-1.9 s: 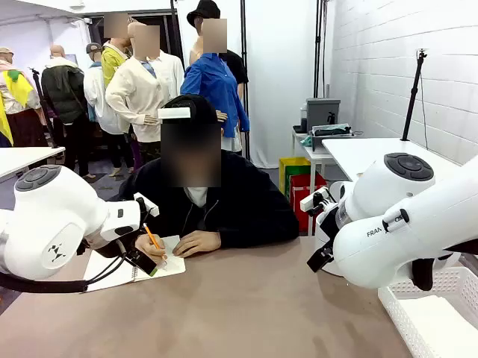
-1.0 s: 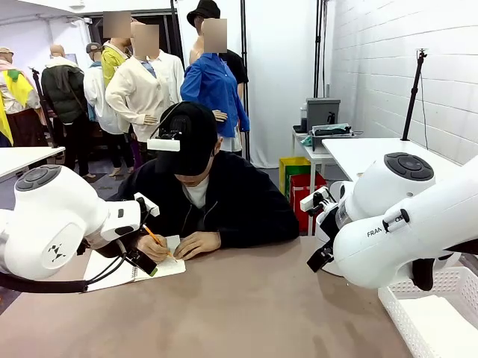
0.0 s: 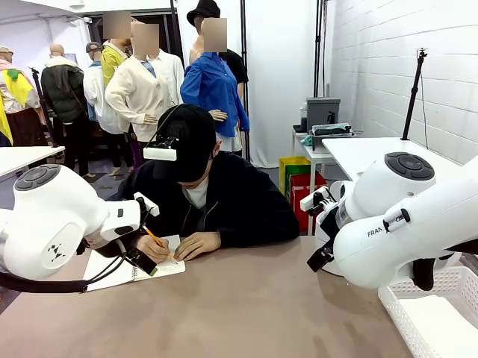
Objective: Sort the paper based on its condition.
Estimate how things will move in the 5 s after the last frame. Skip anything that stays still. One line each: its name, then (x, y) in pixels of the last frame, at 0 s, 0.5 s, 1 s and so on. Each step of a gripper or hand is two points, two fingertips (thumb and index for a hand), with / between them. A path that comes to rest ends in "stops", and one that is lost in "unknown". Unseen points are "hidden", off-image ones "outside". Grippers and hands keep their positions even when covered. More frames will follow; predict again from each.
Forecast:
orange pencil: (160, 245) (159, 244) (159, 244) (159, 244) (158, 245) (156, 245) (154, 245) (151, 244) stops
hand on the left: (167, 245)/(170, 254) (166, 245)/(169, 254) (165, 245)/(168, 254) (166, 245)/(168, 254) (165, 246)/(168, 254) (162, 246)/(165, 254) (161, 245)/(162, 254) (158, 245)/(160, 253) (156, 246)/(157, 254) stops
robot's left gripper: (157, 275)/(135, 259) (169, 267)/(148, 252) (158, 252)/(141, 239) (140, 235)/(126, 223) (124, 198)/(110, 186) (125, 173)/(112, 160) (129, 174)/(117, 161) (124, 170)/(112, 158) (102, 170)/(86, 156) stops
robot's right gripper: (338, 252)/(313, 269) (334, 255)/(308, 272) (323, 251)/(296, 266) (324, 213)/(297, 225) (326, 179)/(298, 189) (331, 170)/(302, 182) (328, 168)/(299, 179) (322, 145)/(292, 150) (326, 146)/(297, 150) (332, 144)/(302, 149) (332, 144)/(302, 148)

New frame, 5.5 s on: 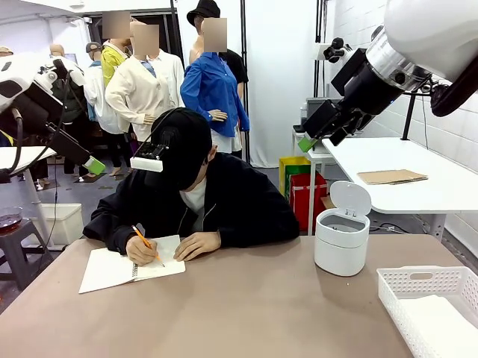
white sheet of paper: (159, 258) (159, 258) (159, 258) (159, 258) (159, 258) (159, 258) (159, 258) (159, 258) (171, 260) (178, 261) (179, 258)
spiral notebook: (133, 264) (133, 264) (133, 264) (133, 264) (133, 264) (133, 264) (133, 264) (133, 264) (146, 263) (154, 263) (154, 263)
orange pencil: (149, 246) (147, 245) (146, 245) (145, 245) (145, 245) (137, 245) (129, 246) (128, 253) (135, 262) (139, 267) (139, 268)
hand on the left: (155, 246)/(157, 255) (154, 246)/(156, 254) (153, 246)/(155, 254) (152, 245)/(152, 254) (152, 245)/(152, 254) (145, 248)/(141, 258) (138, 250)/(130, 262) (132, 259)/(126, 271) (136, 270)/(125, 279) (142, 273)/(128, 283) (148, 264)/(135, 281)
hand on the right: (182, 242)/(174, 257) (182, 242)/(174, 257) (182, 242)/(174, 257) (182, 242)/(174, 257) (182, 242)/(174, 257) (182, 242)/(174, 257) (182, 242)/(174, 257) (182, 242)/(174, 258) (168, 259)/(166, 276) (163, 266)/(164, 280) (172, 257)/(173, 266)

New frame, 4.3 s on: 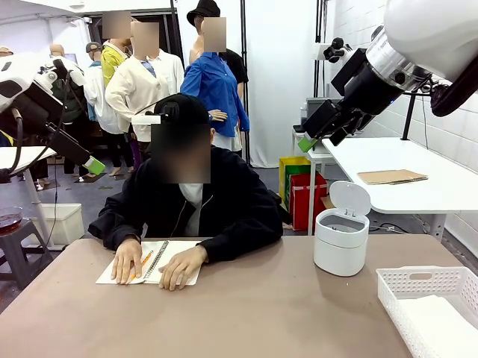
white sheet of paper: (178, 262) (179, 259) (179, 257) (180, 255) (182, 250) (187, 249) (194, 242) (192, 244) (187, 244) (160, 223) (177, 226)
hand on the left: (139, 276)/(125, 283) (146, 268)/(132, 282) (151, 261)/(138, 280) (151, 261)/(138, 280) (151, 261)/(138, 281) (150, 262)/(138, 281) (151, 262)/(138, 281) (150, 258)/(138, 278) (146, 242)/(140, 262) (138, 222)/(158, 232) (146, 225)/(159, 233)
hand on the right: (159, 270)/(161, 286) (168, 261)/(169, 271) (177, 254)/(180, 259) (185, 253)/(195, 258) (191, 248)/(198, 252) (195, 245)/(202, 250) (203, 244)/(210, 249) (202, 245)/(207, 250) (201, 242)/(208, 248) (195, 216)/(187, 235) (201, 222)/(192, 233)

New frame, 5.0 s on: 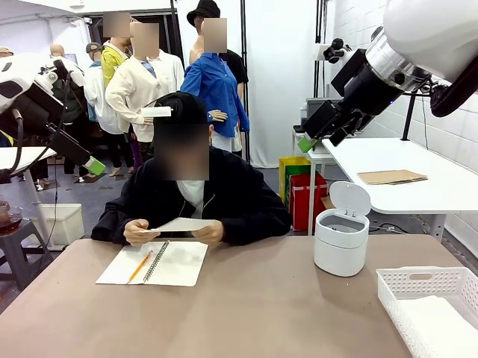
white sheet of paper: (177, 226) (222, 230) (249, 232) (251, 231) (251, 233) (252, 234) stops
hand on the left: (146, 225)/(159, 233) (139, 234)/(147, 242) (138, 246)/(140, 254) (141, 253)/(140, 261) stops
hand on the right: (201, 222)/(192, 233) (224, 226)/(222, 239) (238, 228)/(240, 242) (239, 228)/(240, 242) stops
robot's right gripper: (332, 144)/(302, 148) (332, 144)/(302, 148) (332, 153)/(302, 156) (333, 198)/(299, 191) (312, 207)/(278, 192) (313, 208)/(278, 193) (306, 232)/(274, 210) (294, 238)/(268, 208) (286, 257)/(263, 226) (272, 261)/(255, 226) (270, 261)/(254, 227)

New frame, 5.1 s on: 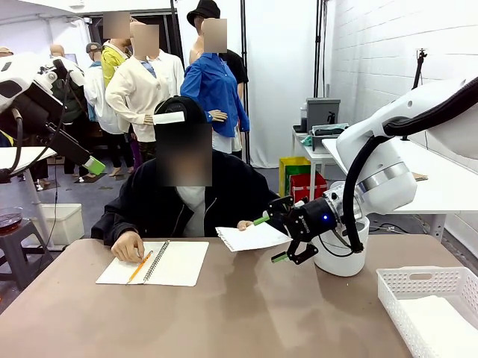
white sheet of paper: (253, 237) (252, 237) (251, 238) (250, 238) (257, 234) (288, 214) (326, 203) (390, 223) (432, 244) (440, 266) (440, 272)
spiral notebook: (154, 263) (154, 263) (154, 263) (154, 263) (154, 263) (154, 263) (151, 263) (139, 263) (131, 263) stops
orange pencil: (139, 268) (139, 268) (139, 268) (139, 268) (139, 268) (139, 268) (140, 263) (147, 237) (153, 228) (157, 242) (159, 244)
hand on the left: (142, 255)/(140, 261) (142, 255)/(140, 261) (142, 255)/(140, 261) (142, 255)/(140, 261) (142, 256)/(139, 262) (141, 258)/(136, 264) (142, 255)/(136, 262) (150, 230)/(152, 239) (158, 222)/(163, 233) (166, 239)/(169, 251) (167, 243)/(170, 253)
hand on the right: (240, 229)/(244, 242) (240, 229)/(244, 242) (240, 229)/(244, 242) (240, 229)/(244, 241) (236, 231)/(240, 243) (215, 242)/(217, 253) (196, 250)/(195, 259) (185, 242)/(181, 253) (181, 239)/(174, 252) (184, 243)/(177, 257) (184, 244)/(177, 257)
robot's right gripper: (270, 261)/(254, 227) (269, 260)/(254, 228) (262, 251)/(256, 238) (259, 245)/(259, 245) (260, 238)/(260, 237) (282, 211)/(282, 211) (337, 189)/(336, 188) (402, 205)/(402, 205) (453, 241)/(453, 241) (456, 258)/(456, 257) (457, 256)/(457, 256)

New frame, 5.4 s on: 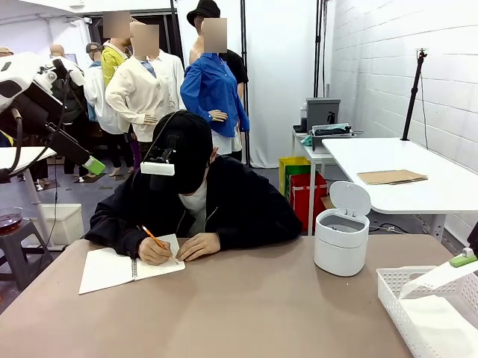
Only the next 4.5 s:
white sheet of paper: (440, 276) (442, 295) (444, 307) (446, 319) (448, 328) stops
robot's right gripper: (455, 268)/(455, 268) (460, 288)/(460, 288) (464, 298)/(464, 298) (474, 308)/(463, 294) outside outside outside stops

